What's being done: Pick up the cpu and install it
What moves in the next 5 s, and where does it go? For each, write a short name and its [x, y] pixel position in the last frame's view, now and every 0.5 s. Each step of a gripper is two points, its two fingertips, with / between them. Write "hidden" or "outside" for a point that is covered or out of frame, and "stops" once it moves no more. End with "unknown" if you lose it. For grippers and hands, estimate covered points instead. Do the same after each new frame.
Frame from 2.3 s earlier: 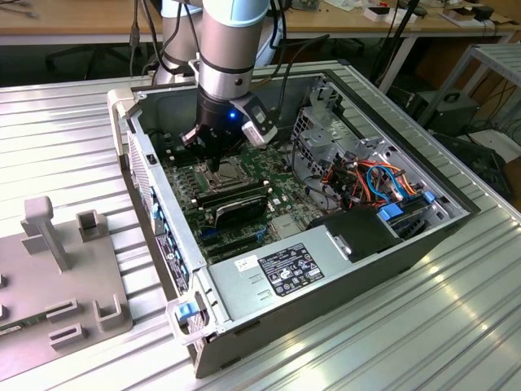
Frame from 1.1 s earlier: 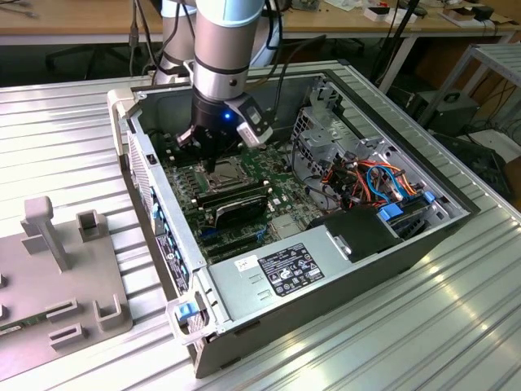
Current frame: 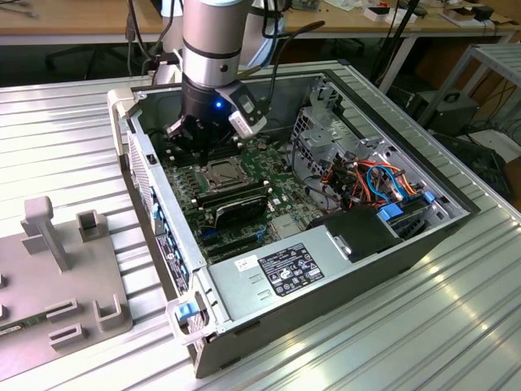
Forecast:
gripper: [202, 162]/[202, 163] [197, 164]/[197, 164] [197, 164]/[196, 164] [196, 162]/[196, 163] [195, 160]/[194, 160] [192, 159]/[192, 159] [190, 156]/[189, 156] [189, 155]/[188, 155] [186, 150]/[186, 150] [186, 148]/[186, 148] [192, 148]/[191, 148]

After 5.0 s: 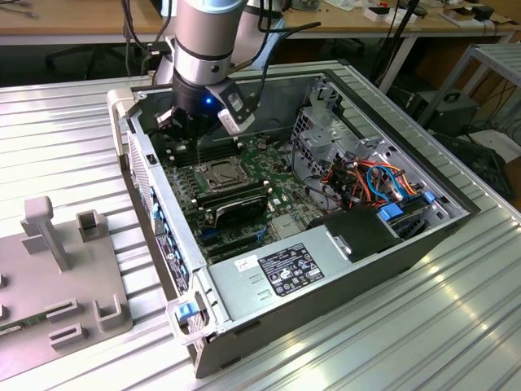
metal CPU socket lever: [199, 152] [211, 153] stops
gripper: [192, 148]/[191, 148] [199, 147]/[198, 147] [206, 146]/[206, 146] [210, 147]/[210, 148] stops

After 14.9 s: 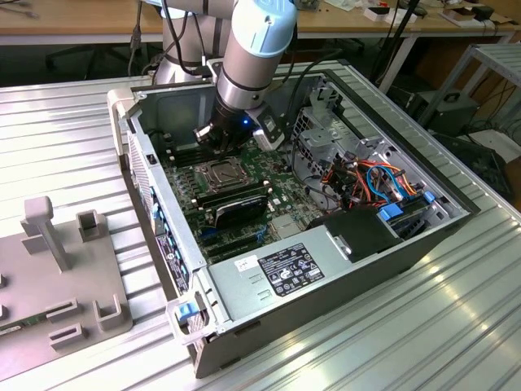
gripper: [220, 156]/[220, 156] [220, 156]/[220, 156] [221, 155]/[220, 155] [221, 154]/[220, 154] [221, 151]/[221, 151] [221, 149]/[221, 149] [218, 149]/[218, 150] [215, 150]/[215, 150] stops

